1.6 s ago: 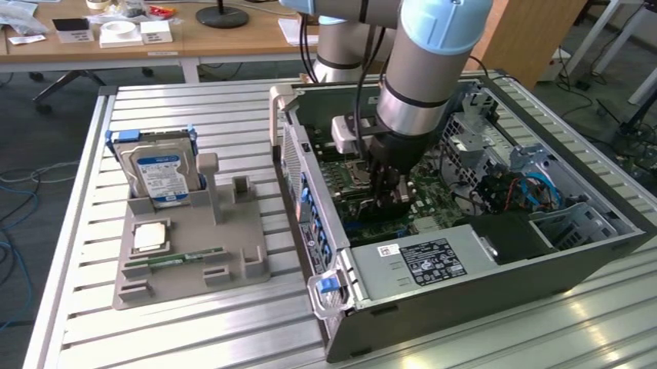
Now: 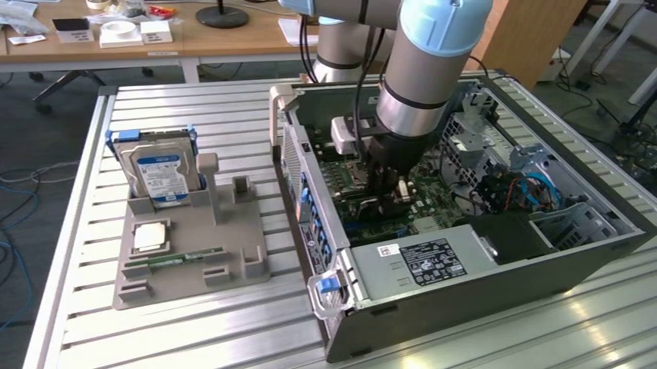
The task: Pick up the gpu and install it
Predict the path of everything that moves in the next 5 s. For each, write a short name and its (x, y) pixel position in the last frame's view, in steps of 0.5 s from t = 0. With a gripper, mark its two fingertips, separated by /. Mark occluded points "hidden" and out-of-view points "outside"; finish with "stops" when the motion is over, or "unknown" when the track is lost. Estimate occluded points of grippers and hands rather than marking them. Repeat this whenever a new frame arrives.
gripper: (372, 195)/(378, 214) (371, 192)/(380, 216) (371, 189)/(381, 213) (373, 185)/(382, 209) (374, 181)/(383, 205) stops

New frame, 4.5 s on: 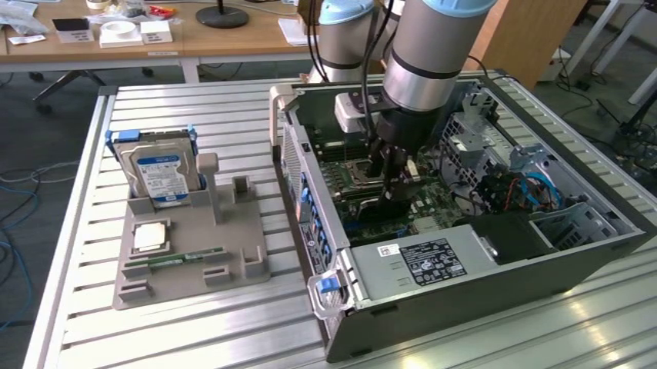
gripper: (374, 177)/(385, 201) (374, 177)/(385, 201) (374, 177)/(385, 201) (374, 178)/(384, 200) (376, 185)/(381, 195) (379, 190)/(379, 190) stops

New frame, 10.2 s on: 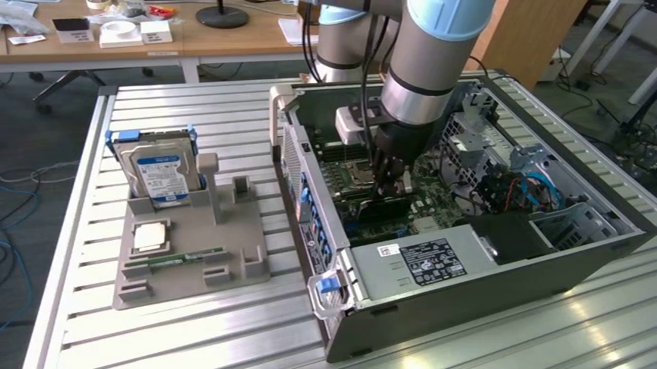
gripper: (378, 196)/(378, 197) (377, 197)/(377, 197) (377, 197)/(377, 198) (377, 198)/(377, 198) (377, 198)/(377, 198) (376, 198)/(377, 198) (377, 197)/(377, 198) (378, 193)/(378, 194) (379, 189)/(379, 189) (380, 186)/(381, 186) (382, 182)/(382, 182)

